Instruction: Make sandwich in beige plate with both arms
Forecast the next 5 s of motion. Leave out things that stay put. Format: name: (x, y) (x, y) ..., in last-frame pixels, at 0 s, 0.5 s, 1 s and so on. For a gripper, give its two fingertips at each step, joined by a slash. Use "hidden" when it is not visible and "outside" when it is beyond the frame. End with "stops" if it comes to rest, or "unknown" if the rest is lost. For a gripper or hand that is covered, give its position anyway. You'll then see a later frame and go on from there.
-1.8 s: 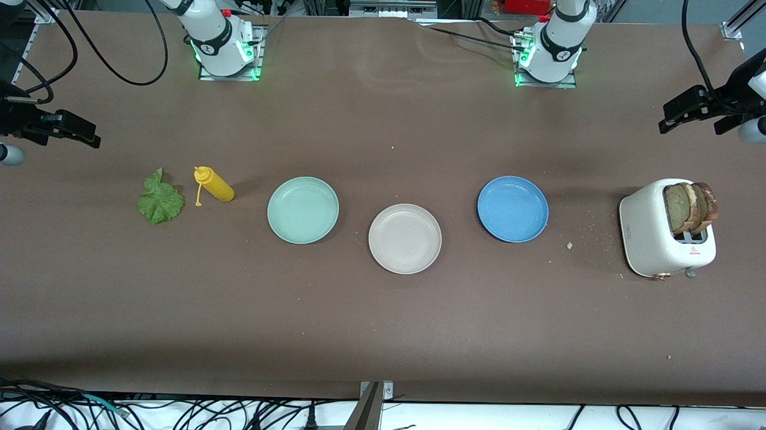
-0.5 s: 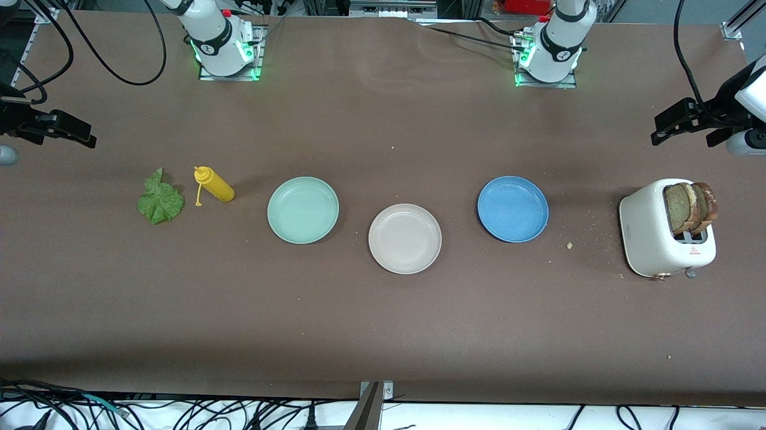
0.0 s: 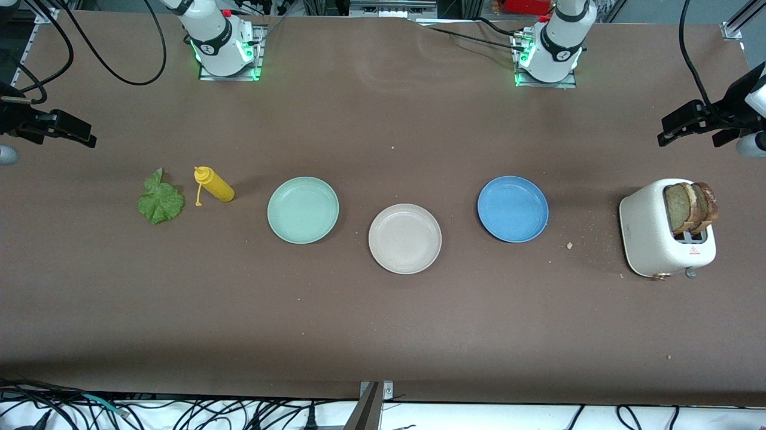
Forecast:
robot's left gripper: (662, 140)/(712, 141) (670, 144)/(720, 143) (664, 140)/(715, 141) (643, 133)/(695, 136) (650, 129)/(701, 130) (668, 129)/(719, 128) (681, 130)/(732, 127) stops

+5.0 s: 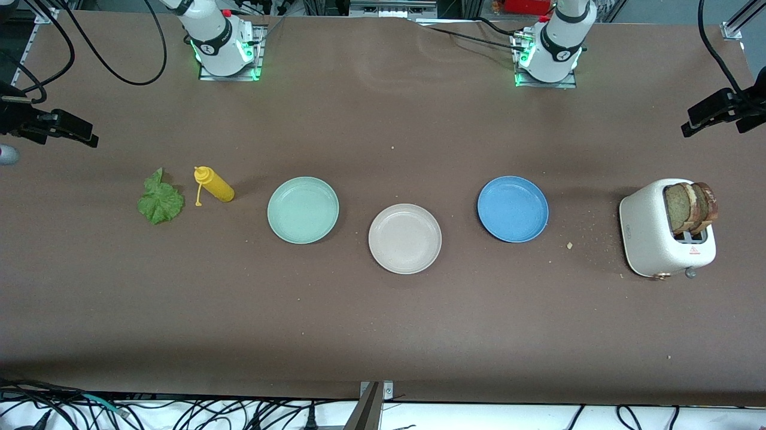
robot's left gripper: (685, 131)/(736, 127) (685, 131)/(736, 127) (686, 131)/(737, 127) (685, 131)/(737, 127) (680, 137)/(730, 134) (689, 171)/(736, 170) (678, 201)/(722, 203) (671, 216)/(712, 218) (664, 215)/(703, 218) (668, 211)/(707, 213) (665, 211)/(689, 212)
robot's right gripper: (47, 140)/(94, 143) (46, 140)/(93, 143) (47, 138)/(94, 141) (52, 140)/(98, 143) (48, 141)/(93, 145) (33, 136)/(77, 143) (32, 144)/(75, 151) (29, 145)/(72, 152) (40, 149)/(83, 156) (47, 150)/(89, 156) (48, 150)/(90, 157)

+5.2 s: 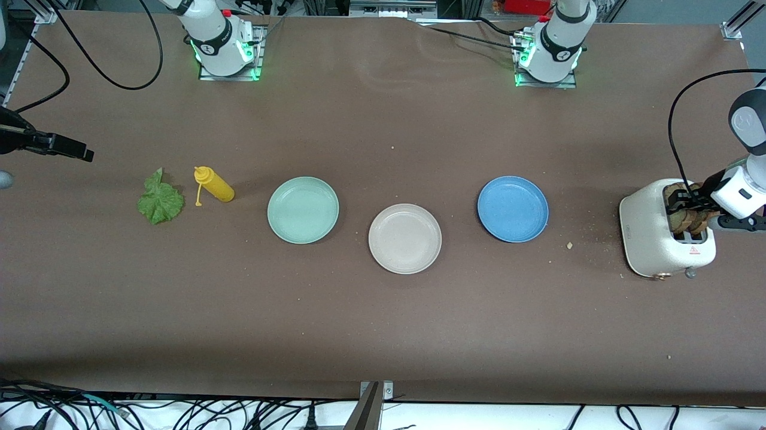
bread slice: (675, 211) (676, 206) (677, 198) (597, 196) (511, 190) (447, 198) (415, 219) (405, 229) (405, 233) (410, 238) (410, 238)
robot's left gripper: (668, 211)/(686, 211) (684, 204)/(689, 205) (689, 196)/(693, 197) (606, 198)/(609, 198) (517, 191)/(520, 192) (455, 199)/(457, 199) (422, 222)/(424, 222) (408, 228)/(410, 229) (408, 230)/(422, 235) (444, 248)/(464, 254) (513, 253)/(537, 259)
robot's right gripper: (48, 150)/(90, 157) (48, 150)/(90, 156) (49, 150)/(90, 156) (49, 150)/(90, 156) (49, 150)/(91, 156) (52, 152)/(93, 159) (74, 164)/(111, 166) (93, 173)/(120, 156) (121, 177)/(137, 147) (151, 193)/(162, 161) (169, 195)/(177, 164)

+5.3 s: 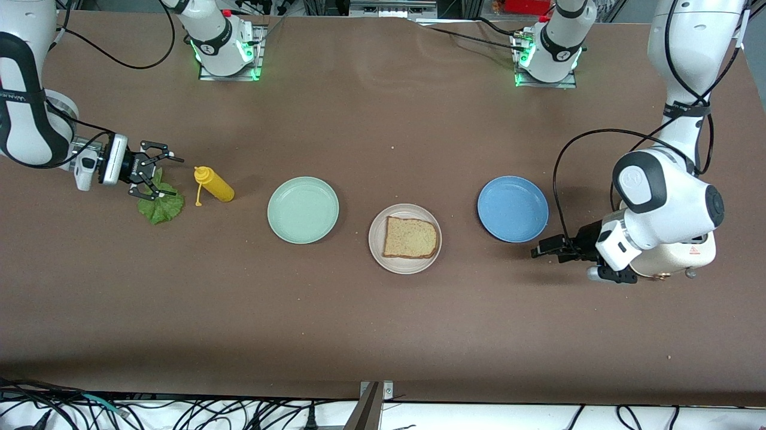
yellow mustard bottle: (214, 184) (214, 184) (214, 184) (214, 187) (215, 202) (223, 226) (245, 241) (279, 236) (311, 223) (338, 210) (349, 204)
robot's left gripper: (533, 254)/(557, 259) (570, 259)/(596, 261) (605, 246)/(643, 256) (615, 214)/(654, 227) (632, 185)/(678, 201) (633, 175)/(679, 192) (650, 171)/(698, 187) (662, 166)/(712, 181) (674, 166)/(724, 180) (661, 166)/(711, 181) (658, 165)/(707, 181)
robot's right gripper: (176, 193)/(183, 162) (197, 195)/(204, 165) (202, 200)/(210, 170) (212, 205)/(221, 176) (224, 208)/(228, 196) (229, 233)/(231, 229) (247, 247)/(249, 243) (275, 241)/(277, 238) (314, 225)/(315, 222) (330, 214)/(331, 211) (341, 206)/(342, 203)

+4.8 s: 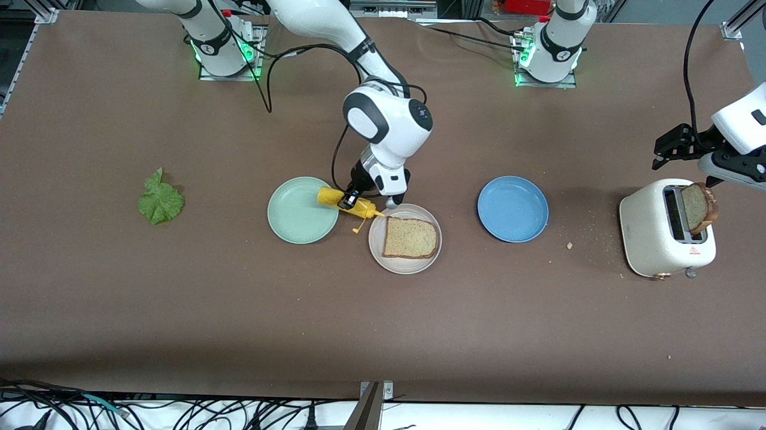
yellow mustard bottle: (348, 203) (349, 206) (345, 213) (309, 220) (243, 223) (198, 218) (179, 211) (182, 208) (185, 208) (187, 212) (195, 212)
robot's right gripper: (339, 207)/(340, 205) (340, 209)/(341, 207) (340, 216)/(340, 215) (308, 223)/(309, 222) (240, 224)/(241, 222) (185, 216)/(186, 214) (190, 213)/(191, 211) (198, 209)/(198, 208) (194, 211)/(195, 209) (201, 216)/(202, 214) (204, 217)/(205, 216)

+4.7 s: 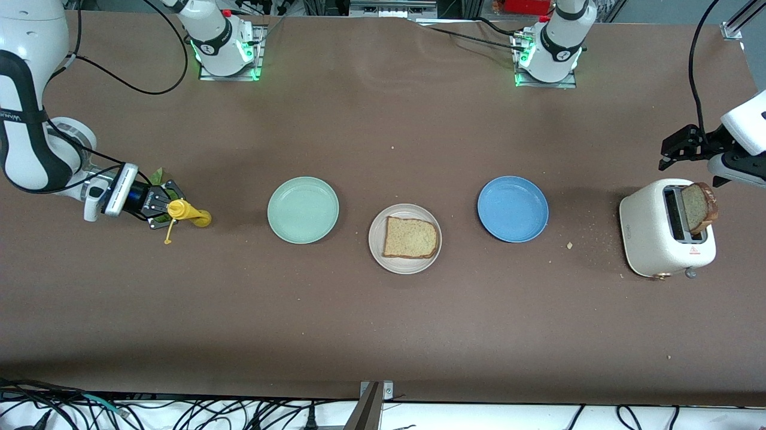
yellow mustard bottle: (188, 214) (201, 210) (209, 206) stops
robot's right gripper: (200, 216)/(201, 214) (208, 217)/(208, 215) (224, 205)/(225, 203) (221, 212)/(226, 195) (208, 218)/(217, 188) (166, 216)/(175, 185) (127, 200)/(143, 174) (128, 198)/(153, 181) (141, 202)/(166, 188) (147, 201)/(166, 191) (151, 197)/(155, 195)

